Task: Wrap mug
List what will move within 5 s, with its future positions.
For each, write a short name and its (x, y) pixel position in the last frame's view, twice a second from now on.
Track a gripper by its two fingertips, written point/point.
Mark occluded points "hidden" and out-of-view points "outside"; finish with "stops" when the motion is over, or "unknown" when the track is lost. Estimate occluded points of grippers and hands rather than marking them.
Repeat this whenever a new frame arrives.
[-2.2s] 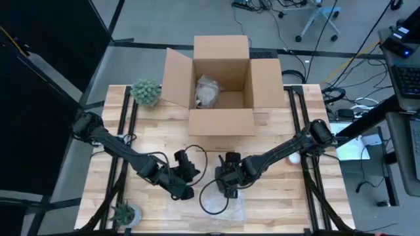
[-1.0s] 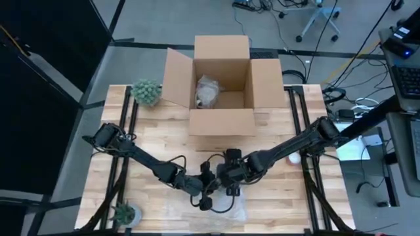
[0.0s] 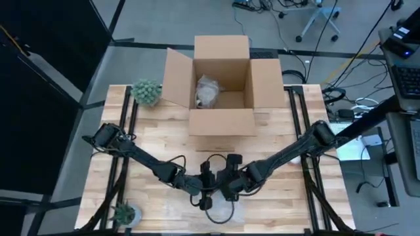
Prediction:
right gripper: (220, 181)/(222, 191) (223, 174)/(224, 182) (226, 190)/(227, 195) (222, 192)/(223, 196) (223, 186)/(225, 192) (223, 179)/(225, 188) (221, 179)/(223, 189) (220, 180)/(222, 189) (219, 182)/(220, 187) stops

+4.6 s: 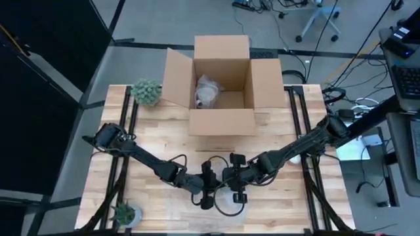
right gripper: (223, 177)/(224, 182) (219, 181)/(220, 186) (224, 176)/(225, 182) (222, 165)/(224, 172) (220, 165)/(221, 172) (220, 174)/(221, 183) (218, 177)/(220, 183) (221, 175)/(223, 180) (226, 168)/(228, 176) (220, 176)/(221, 183) (221, 175)/(222, 182)

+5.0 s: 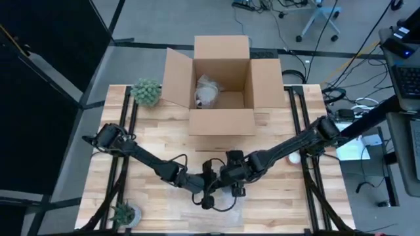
clear bubble wrap sheet: (206, 191) (207, 191) (207, 191) (207, 191) (207, 191) (206, 191) (206, 191) (206, 191) (207, 191) (211, 190) (223, 191)
white mug: (226, 187) (227, 188) (229, 186) (230, 184) (232, 181) stops
left gripper: (223, 184)/(223, 187) (220, 184)/(220, 187) (222, 182)/(221, 185) (227, 179)/(226, 182) (226, 176)/(225, 179) (203, 175)/(201, 180) (179, 175)/(177, 181) (171, 181)/(166, 190) (174, 185)/(172, 189) (189, 186)/(188, 189) (220, 176)/(219, 178)
right gripper: (221, 175)/(222, 182) (231, 175)/(232, 185) (236, 175)/(237, 186) (240, 174)/(240, 184) (242, 173)/(243, 183) (242, 170)/(242, 181) (243, 167)/(242, 179) stops

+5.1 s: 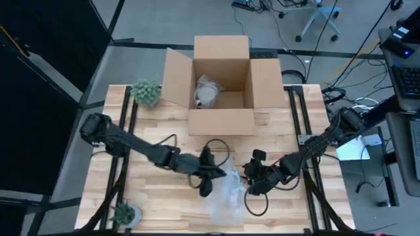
clear bubble wrap sheet: (225, 191) (231, 193) (231, 194) (229, 191) (228, 191) (231, 193) (233, 194) (234, 194) stops
left gripper: (226, 173)/(226, 176) (235, 178)/(234, 180) (235, 178)/(234, 180) (225, 167)/(224, 170) (218, 161)/(217, 164) (231, 173)/(230, 175) (232, 176)/(231, 179) (232, 177)/(232, 180) (230, 182)/(230, 184) (227, 194)/(226, 196) (228, 186)/(227, 189)
right gripper: (242, 166)/(241, 178) (246, 163)/(245, 174) (237, 167)/(236, 178) (236, 168)/(235, 179) (235, 168)/(234, 179) (236, 168)/(235, 179) (236, 167)/(235, 178) (230, 168)/(230, 178) (225, 175)/(226, 183) stops

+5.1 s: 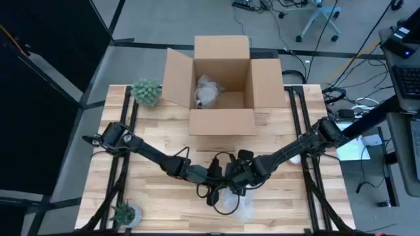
clear bubble wrap sheet: (237, 193) (238, 192) (238, 190) (238, 186) (238, 186) (239, 185) (242, 184) stops
left gripper: (228, 184)/(228, 186) (231, 177)/(230, 180) (231, 177)/(230, 180) (231, 179)/(231, 181) (230, 184)/(229, 186) (231, 182)/(230, 185) (236, 178)/(235, 180) stops
right gripper: (228, 174)/(228, 182) (234, 172)/(235, 181) (231, 186)/(232, 196) (231, 184)/(232, 188) (228, 184)/(230, 188) (231, 183)/(232, 188) (236, 180)/(238, 186) (237, 175)/(238, 182) (238, 169)/(238, 178) (238, 168)/(238, 179) (235, 187)/(236, 196)

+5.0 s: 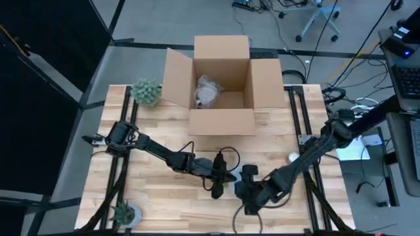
clear bubble wrap sheet: (244, 186) (243, 182) (245, 183) (246, 183) (246, 184) (247, 184) (247, 185) (246, 186) (248, 188) (257, 190) (261, 189)
white mug: (240, 176) (240, 176) (240, 177) (241, 177) hidden hidden hidden (243, 179) (247, 180) (255, 182) (257, 182)
right gripper: (235, 187)/(236, 196) (232, 182)/(233, 186) (234, 176)/(235, 182) (236, 170)/(237, 178) (235, 168)/(237, 177) (233, 171)/(234, 179) (234, 169)/(236, 178) (238, 168)/(240, 177) (240, 174)/(244, 182) (247, 177)/(252, 184) (249, 177)/(254, 184)

